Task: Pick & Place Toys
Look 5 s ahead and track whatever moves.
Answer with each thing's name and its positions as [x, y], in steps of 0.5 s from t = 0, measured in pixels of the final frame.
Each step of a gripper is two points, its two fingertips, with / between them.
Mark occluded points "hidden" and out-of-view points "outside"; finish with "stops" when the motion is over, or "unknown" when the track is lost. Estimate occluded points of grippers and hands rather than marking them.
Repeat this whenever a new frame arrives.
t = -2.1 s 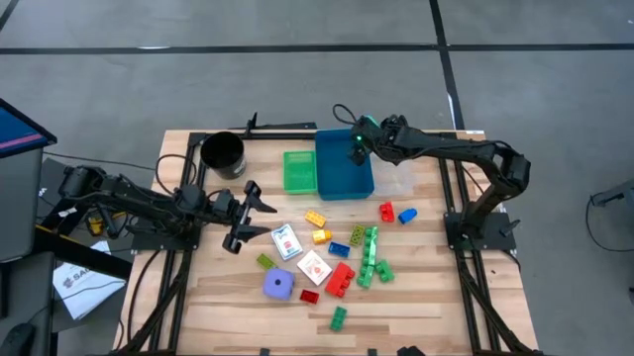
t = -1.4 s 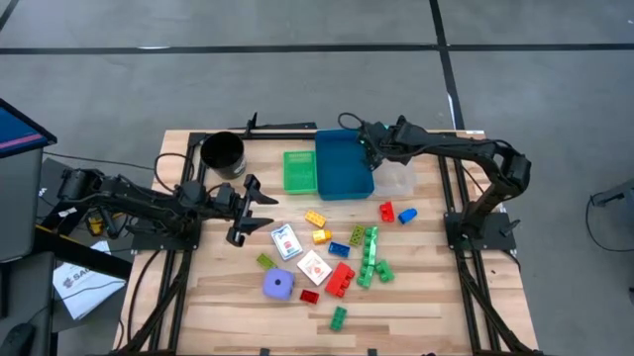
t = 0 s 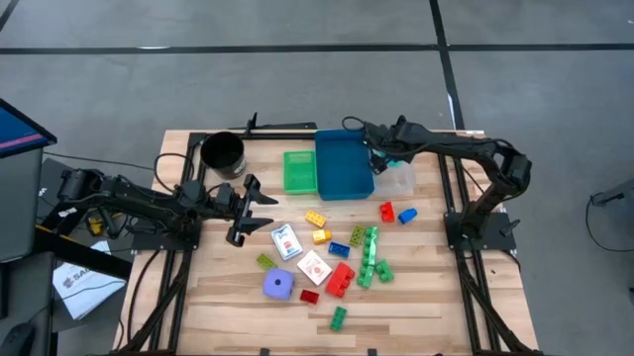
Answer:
green tray: [300, 172] [300, 172] [292, 171] stops
robot's left gripper: [278, 203]/[274, 220] [278, 203]/[274, 220] [278, 203]/[273, 219] [278, 203]/[273, 219] [278, 203]/[273, 219] [273, 171]/[277, 185] [303, 146]/[310, 157] [295, 147]/[302, 158] [281, 151]/[288, 163] stops
robot's right gripper: [384, 158]/[403, 143] [384, 158]/[399, 138] [368, 169]/[381, 149] [384, 159]/[395, 137] [377, 166]/[391, 145] [374, 169]/[389, 149] [374, 172]/[387, 151] [373, 172]/[386, 151] [371, 167]/[384, 148] [369, 169]/[382, 148] [376, 164]/[393, 147]

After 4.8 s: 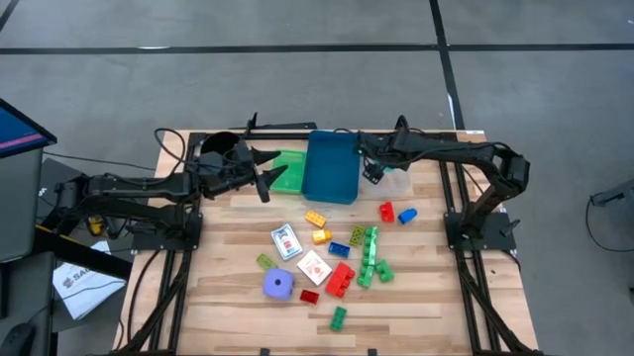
cyan die: [380, 157] [377, 166] [376, 168] [372, 162] [369, 152] [370, 145] [371, 147] [373, 146] [383, 150] [390, 149] [380, 148]
robot's right gripper: [376, 165]/[392, 146] [371, 170]/[388, 153] [368, 177]/[382, 159] [357, 161]/[374, 145] [354, 156]/[371, 139] [361, 152]/[378, 137] [360, 155]/[377, 139] [359, 155]/[377, 139] [374, 162]/[391, 146] [387, 161]/[404, 145] [372, 155]/[387, 139]

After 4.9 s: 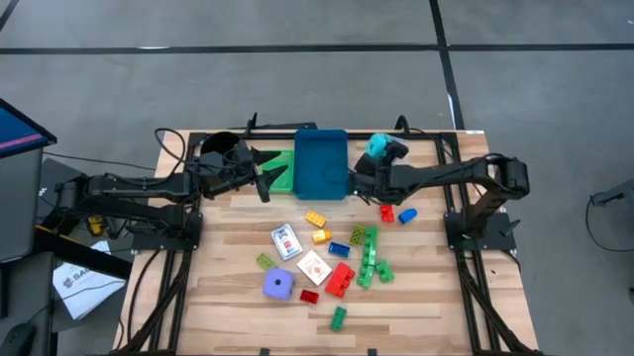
cyan die: [380, 147] [378, 149] [382, 148] [386, 146] [389, 149] [375, 166] [360, 163] [362, 139] [374, 136] stops
robot's left gripper: [282, 153]/[288, 165] [282, 154]/[288, 165] [282, 153]/[288, 165] [282, 154]/[289, 167] [282, 155]/[289, 167] [282, 154]/[289, 166] [296, 143]/[302, 155] [326, 113]/[332, 124] [361, 120]/[365, 131] [371, 128]/[374, 139] [371, 129]/[374, 140]
robot's right gripper: [373, 158]/[388, 141] [372, 158]/[389, 141] [375, 139]/[400, 132] [369, 145]/[396, 143] [381, 153]/[407, 153] [364, 174]/[387, 162] [350, 170]/[370, 153] [351, 149]/[373, 133] [362, 142]/[385, 127] [366, 145]/[390, 131] [366, 145]/[390, 131]

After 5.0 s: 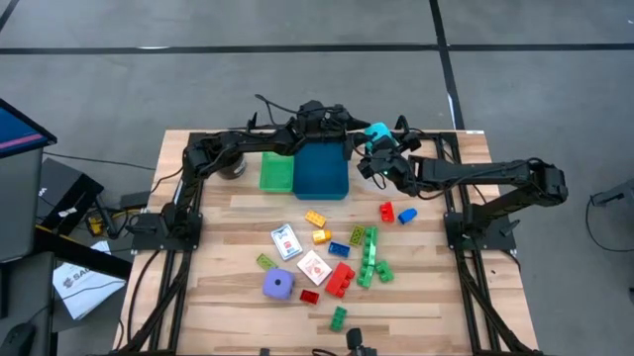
cyan die: [377, 137] [379, 141] [381, 150] [383, 161] stops
robot's left gripper: [371, 129]/[374, 140] [372, 131]/[375, 142] [375, 150]/[375, 163] [352, 128]/[354, 140] [296, 153]/[295, 168] [258, 180]/[257, 193] stops
robot's right gripper: [366, 145]/[390, 131] [367, 147]/[390, 131] [360, 161]/[376, 140] [370, 148]/[391, 131] [361, 164]/[382, 146] [357, 193]/[376, 171] [359, 226]/[368, 202] [358, 240]/[361, 214] [358, 244]/[359, 218] [356, 239]/[364, 223] [351, 250]/[356, 227]

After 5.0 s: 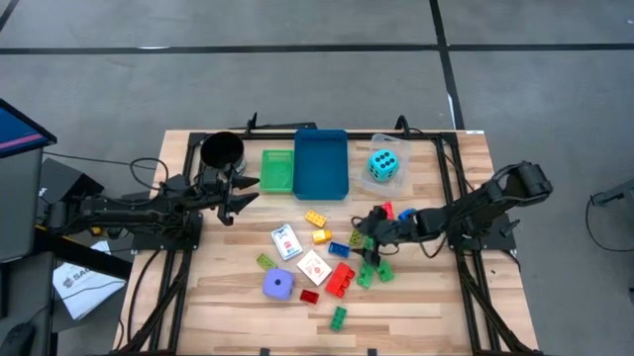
lime green brick: [358, 235] [356, 233] [356, 233] [355, 229] [350, 202] [340, 181] [326, 175] [318, 171] stops
robot's left gripper: [260, 181]/[259, 193] [261, 181]/[260, 193] [261, 181]/[260, 194] [261, 181]/[260, 194] [262, 183]/[261, 194] [265, 188]/[265, 199] [266, 185]/[266, 196] [243, 154]/[252, 160] [222, 136]/[229, 137] [230, 146]/[230, 146] [241, 154]/[241, 154]
robot's right gripper: [351, 250]/[356, 227] [348, 253]/[353, 230] [350, 248]/[353, 233] [350, 237]/[352, 232] [343, 202]/[347, 197] [325, 168]/[328, 164] [314, 171]/[320, 162] [310, 179]/[319, 164] [312, 183]/[321, 166] stops

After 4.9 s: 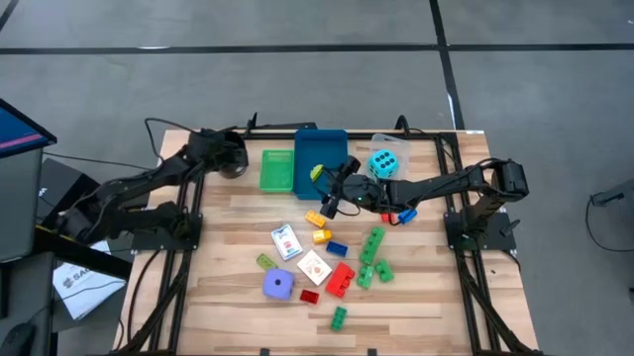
blue bin: [321, 164] [323, 164] [324, 164] [324, 164] [330, 165] [336, 165] stops
green tray: [277, 171] [279, 171] [280, 170] [280, 170] [286, 171] [291, 171] stops
black cup: [227, 154] [237, 152] [245, 149] [246, 149] [251, 150] [256, 152] stops
lime green brick: [317, 172] [319, 172] [320, 172] [320, 172] [324, 173] [329, 173] stops
robot's left gripper: [238, 153]/[238, 153] [254, 155]/[254, 155] [266, 156]/[266, 156] [261, 142]/[261, 142] [253, 155]/[253, 155] [270, 159]/[270, 159] [266, 149]/[266, 149] [250, 160]/[250, 160] [259, 186]/[259, 186] [261, 188]/[261, 188] [272, 205]/[272, 207]
robot's right gripper: [314, 186]/[323, 170] [314, 186]/[323, 170] [314, 186]/[323, 170] [316, 189]/[325, 172] [317, 189]/[326, 172] [317, 189]/[326, 172] [316, 189]/[326, 172] [315, 191]/[325, 175] [316, 211]/[325, 194] [323, 235]/[331, 216] [317, 253]/[319, 233]

